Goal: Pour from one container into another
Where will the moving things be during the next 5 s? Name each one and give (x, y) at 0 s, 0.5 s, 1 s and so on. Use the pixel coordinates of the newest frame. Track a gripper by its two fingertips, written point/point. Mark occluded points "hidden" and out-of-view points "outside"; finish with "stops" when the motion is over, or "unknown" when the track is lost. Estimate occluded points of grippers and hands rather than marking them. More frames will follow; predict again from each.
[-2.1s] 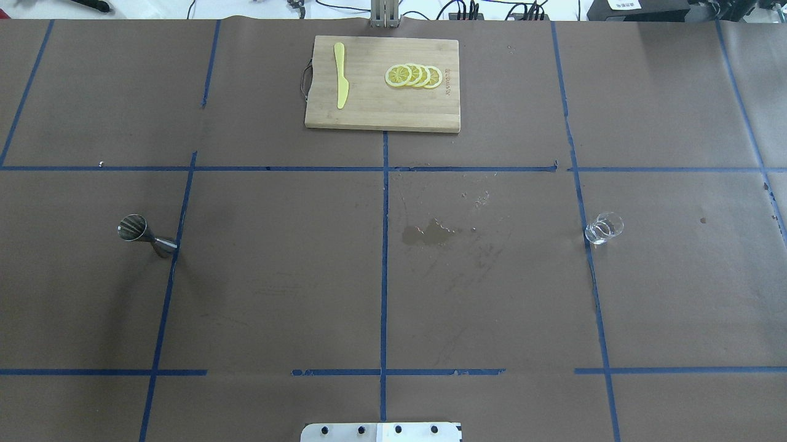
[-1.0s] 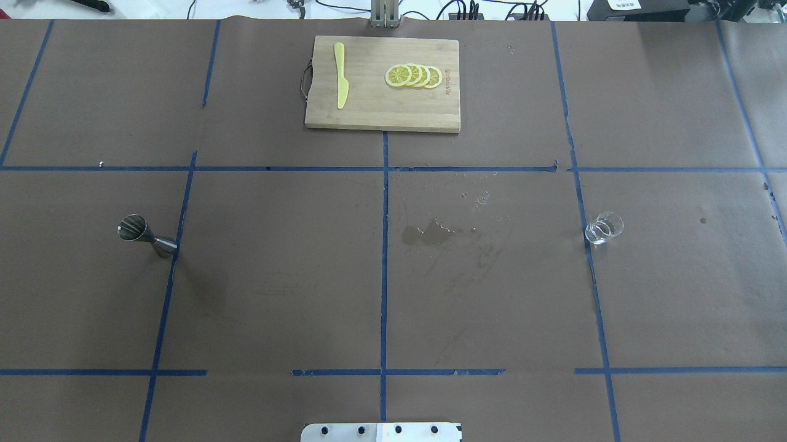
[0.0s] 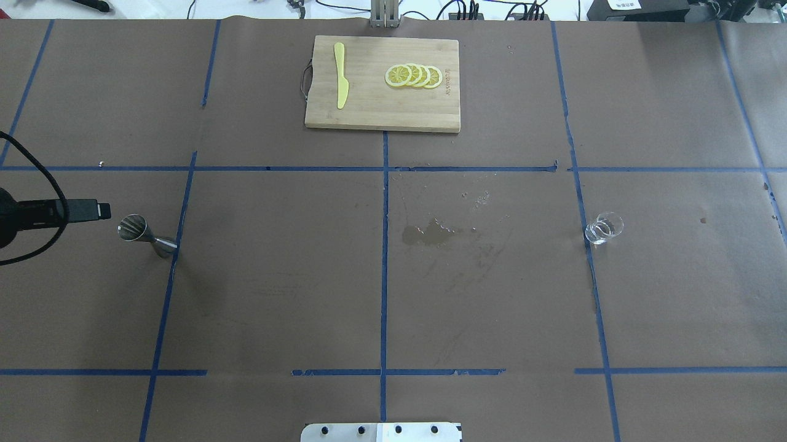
robot's left gripper: (58, 218)/(109, 213) (92, 257)/(146, 249) (106, 285)/(160, 272) (113, 262)/(165, 249) (122, 251)/(170, 238) (125, 246)/(169, 235) (135, 245)/(174, 235) (127, 234)/(165, 224) (136, 231)/(171, 221) (142, 227)/(170, 220) (145, 223)/(159, 219)

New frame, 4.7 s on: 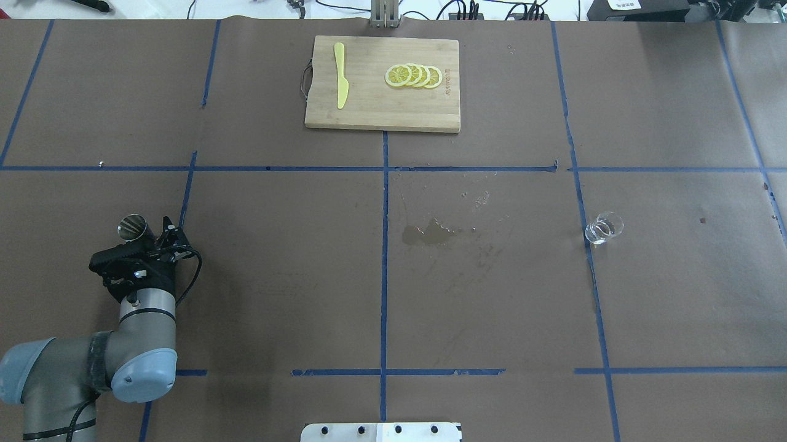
steel jigger: (148, 237) (145, 229) (144, 200) (175, 186) (183, 181) (191, 175) (197, 171) stops
robot's left gripper: (141, 226)/(167, 218) (147, 220)/(157, 217) (155, 194)/(165, 191) (184, 181)/(195, 178) (203, 176)/(214, 174) (209, 169)/(220, 169) stops
robot's right gripper: outside outside outside (761, 135)/outside (736, 180)/(783, 177) (703, 200)/(748, 196) (650, 225)/(698, 221) (618, 243)/(666, 240) (594, 245)/(640, 241) (582, 243)/(626, 240) (580, 242)/(625, 238)

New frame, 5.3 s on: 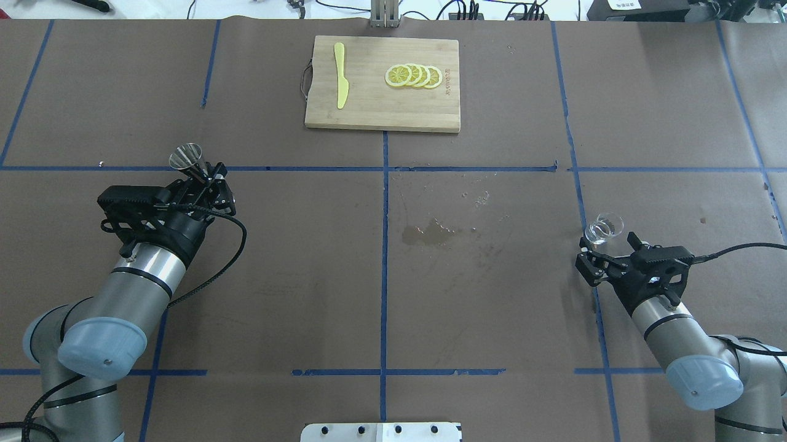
steel jigger: (198, 169) (199, 170) (200, 170) (204, 169) (207, 168) (207, 168) (208, 165) (217, 161) (244, 160) (315, 174) (363, 191)
small clear glass cup: (604, 228) (604, 228) (604, 228) (604, 228) (604, 228) (604, 228) (608, 222) (615, 207) (610, 194) (572, 167) (528, 150)
robot's left gripper: (212, 165)/(222, 165) (212, 166)/(222, 166) (213, 166)/(224, 166) (218, 165)/(229, 165) (220, 163)/(231, 163) (220, 163)/(231, 163) (222, 159)/(232, 159) (231, 157)/(241, 157) (280, 157)/(291, 158) (326, 172)/(336, 176) (372, 192)/(381, 197)
robot's right gripper: (581, 240)/(625, 235) (576, 227)/(619, 223) (574, 224)/(618, 220) (575, 224)/(616, 220) (577, 223)/(613, 220) (579, 223)/(611, 220) (582, 219)/(606, 216) (592, 200)/(615, 197) (579, 183)/(603, 175) (545, 164)/(569, 154) (504, 152)/(528, 137)

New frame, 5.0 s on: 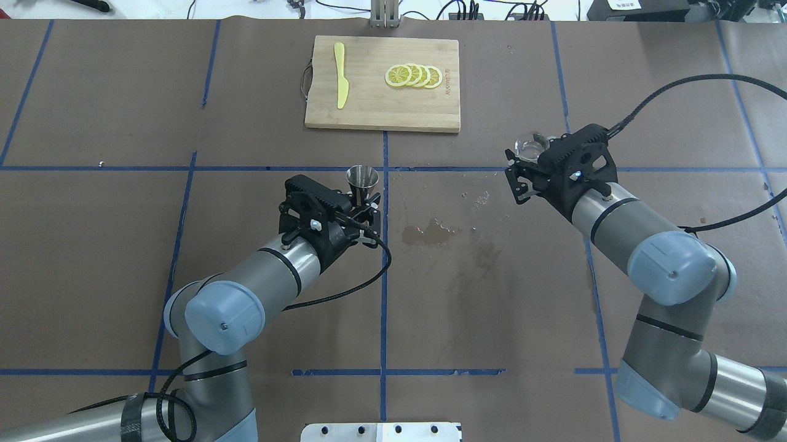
steel jigger: (362, 190) (396, 200) (407, 205) (416, 205) (421, 203) (422, 202) stops
small clear glass cup: (529, 150) (496, 149) (493, 146) (484, 142) (464, 144) (457, 148) (455, 154) (450, 160) stops
robot's left gripper: (370, 191)/(380, 196) (403, 202)/(412, 208) (409, 209)/(418, 215) (417, 208)/(426, 214) (424, 205)/(433, 211) (426, 204)/(435, 210) stops
robot's right gripper: (506, 152)/(530, 137) (474, 154)/(498, 137) (473, 154)/(496, 134) (467, 150)/(491, 128) (449, 151)/(471, 127) (445, 159)/(465, 134) (444, 163)/(462, 138) (441, 166)/(457, 140) (440, 162)/(453, 135) (444, 160)/(456, 133) (447, 157)/(458, 130)

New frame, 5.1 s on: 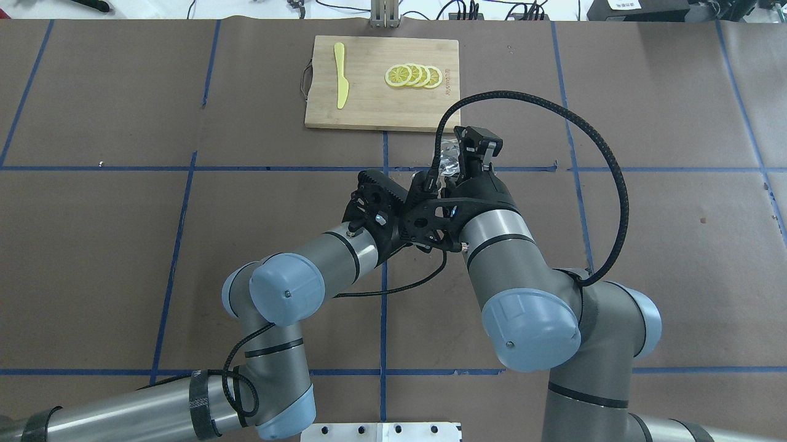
steel jigger: (422, 196) (423, 196) (424, 196) (424, 196) (424, 196) (424, 196) (424, 195) (423, 194) (422, 188) (420, 180) (417, 174)
small clear glass cup: (448, 157) (444, 154) (441, 152) (439, 149) (441, 147) (441, 146) (441, 146) (441, 145) (442, 139) (448, 131) (468, 119)
robot's left gripper: (426, 199)/(435, 205) (427, 201)/(436, 208) (429, 203)/(438, 209) (430, 202)/(439, 209) (430, 202)/(439, 209) (430, 202)/(439, 209) (431, 202)/(439, 209) (431, 201)/(440, 207) (431, 196)/(439, 203) (427, 187)/(436, 193) (425, 183)/(433, 189)
robot's right gripper: (447, 157)/(458, 129) (444, 152)/(455, 125) (442, 150)/(453, 123) (441, 148)/(451, 121) (443, 145)/(453, 118) (444, 143)/(453, 117) (441, 143)/(451, 116) (439, 142)/(452, 116) (438, 138)/(454, 111) (441, 132)/(461, 107) (456, 119)/(483, 96)

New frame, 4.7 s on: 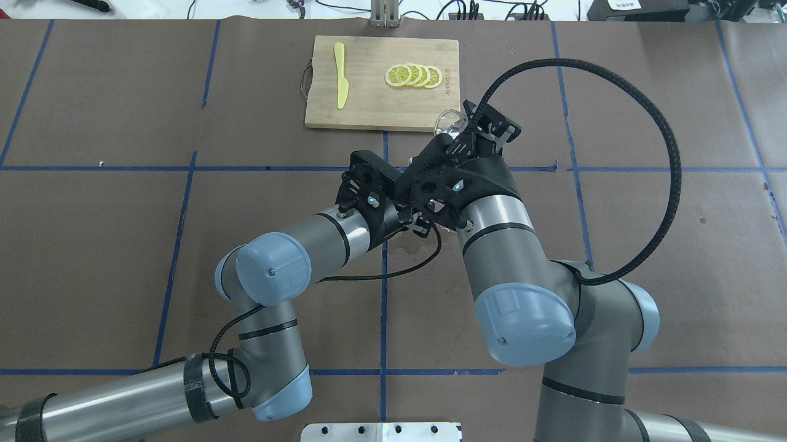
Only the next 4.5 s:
steel jigger: (419, 178) (416, 172) (394, 154) (359, 142) (269, 136) (195, 143) (129, 155) (98, 179) (92, 196) (94, 202)
small clear glass cup: (453, 128) (478, 114) (510, 108) (533, 110) (566, 122) (587, 129) (603, 135) (629, 149) (642, 164) (654, 179)
robot's left gripper: (426, 185)/(435, 191) (422, 178)/(431, 184) (403, 159)/(411, 165) (347, 142)/(356, 146) (267, 134)/(277, 137) (170, 137)/(181, 137) (120, 157)/(131, 156) (101, 175)/(112, 173) (103, 188)/(113, 186) (104, 191)/(114, 190)
robot's right gripper: (445, 128)/(467, 104) (465, 113)/(495, 92) (494, 104)/(528, 91) (520, 105)/(554, 102) (547, 116)/(578, 118) (565, 138)/(595, 141) (590, 125)/(614, 139) (620, 141)/(644, 154) (624, 150)/(646, 164) (635, 169)/(656, 182)

